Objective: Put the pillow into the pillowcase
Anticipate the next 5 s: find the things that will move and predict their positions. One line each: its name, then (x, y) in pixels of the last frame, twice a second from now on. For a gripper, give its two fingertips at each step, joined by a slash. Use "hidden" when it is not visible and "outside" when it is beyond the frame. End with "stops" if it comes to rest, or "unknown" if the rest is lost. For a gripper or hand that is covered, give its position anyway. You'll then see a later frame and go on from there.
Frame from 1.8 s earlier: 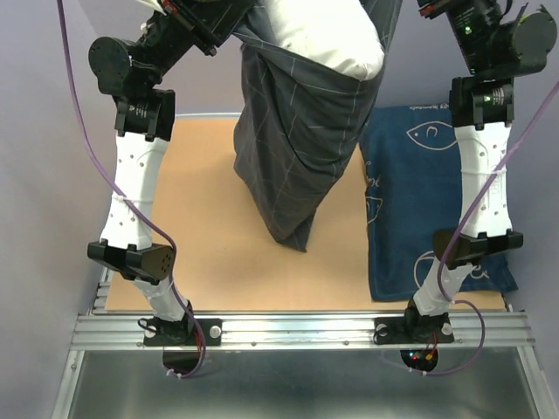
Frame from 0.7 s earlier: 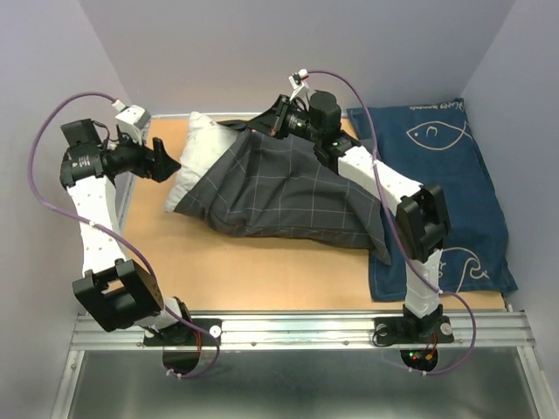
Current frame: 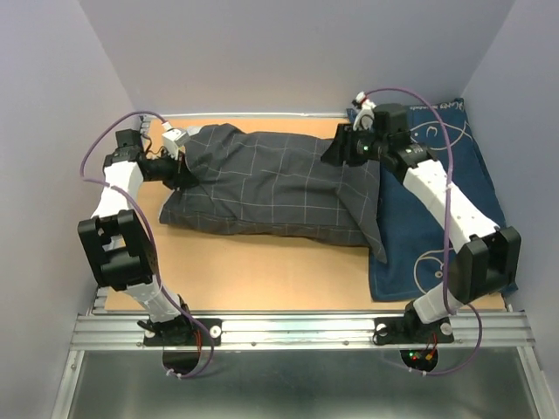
white pillow: (273, 184) (274, 186) (275, 188) (279, 189) (285, 185) (289, 178) stops
dark grey checked pillowcase: (278, 185) (279, 184) (281, 184) (284, 185) (288, 181) (291, 174) stops
left gripper: (196, 180)/(197, 184) (204, 170)/(209, 181) (212, 160)/(221, 178) (222, 181)/(220, 199) (232, 191)/(229, 221) (263, 176)/(271, 229) (306, 199)/(304, 238) (318, 196)/(317, 214) (326, 187)/(324, 193) (312, 180)/(310, 198) (286, 205)/(293, 247)
right gripper: (321, 158)/(339, 165) (327, 152)/(345, 163) (334, 146)/(351, 161) (322, 172)/(337, 196) (314, 180)/(327, 210) (336, 176)/(350, 200) (353, 228)/(370, 242) (348, 225)/(358, 244) (342, 219)/(348, 242) (343, 212)/(348, 230) (351, 207)/(352, 214)

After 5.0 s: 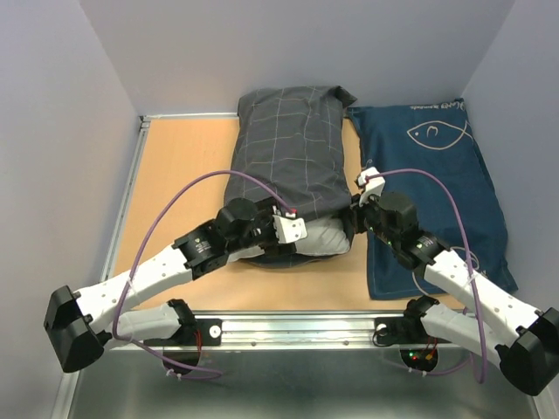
white pillow: (289, 178) (289, 176) (290, 177) (291, 177) (292, 170) (296, 153) (296, 136) (294, 117) (285, 113) (279, 122) (272, 98)
dark grey checked pillowcase: (291, 173) (290, 174) (291, 173) (292, 173) (293, 166) (294, 150) (294, 131) (292, 109) (284, 107) (278, 113) (271, 90)
left gripper: (286, 209)/(294, 251) (295, 200)/(299, 244) (255, 203)/(259, 219) (238, 211)/(241, 216) (225, 172)/(227, 178) (196, 58)/(198, 65) (185, 27)/(187, 34) (185, 51)/(187, 58) (160, 20)/(162, 27) (141, 5)/(143, 12) (144, 2)/(149, 7)
right gripper: (351, 207)/(352, 214) (354, 207)/(355, 214) (357, 203)/(358, 210) (356, 205)/(357, 212) (364, 169)/(365, 176) (390, 71)/(389, 78) (398, 47)/(397, 54) (394, 73)/(392, 80) (408, 56)/(407, 63) (402, 46)/(401, 53) (374, 44)/(374, 51)

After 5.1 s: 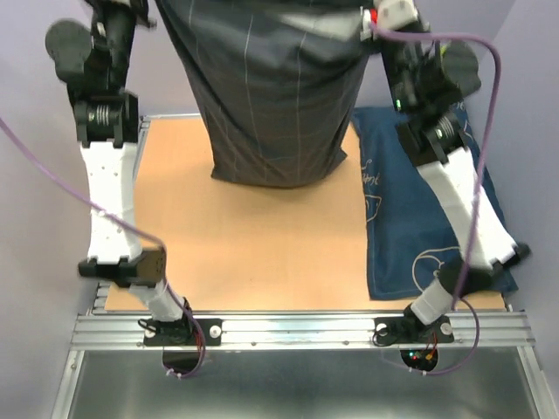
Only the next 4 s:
white pillow: (269, 87) (283, 179) (267, 168) (241, 181) (243, 176) (247, 157) (248, 147) (249, 146) (252, 142)
dark grey checked pillowcase: (268, 80) (281, 182) (266, 168) (235, 187) (237, 181) (244, 159) (246, 148) (247, 148) (250, 144)
left gripper: (147, 0)/(152, 5) (186, 169)/(187, 175) (163, 155)/(161, 160) (125, 168)/(120, 174) (168, 156)/(163, 176) (200, 119)/(196, 151) (200, 111)/(192, 146) (200, 158)/(191, 191) (195, 113)/(191, 148)
right gripper: (367, 38)/(367, 45) (361, 205)/(362, 211) (296, 228)/(299, 233) (271, 242)/(298, 244) (292, 206)/(308, 222) (313, 185)/(320, 215) (322, 157)/(324, 191) (356, 150)/(353, 186) (382, 156)/(371, 189)

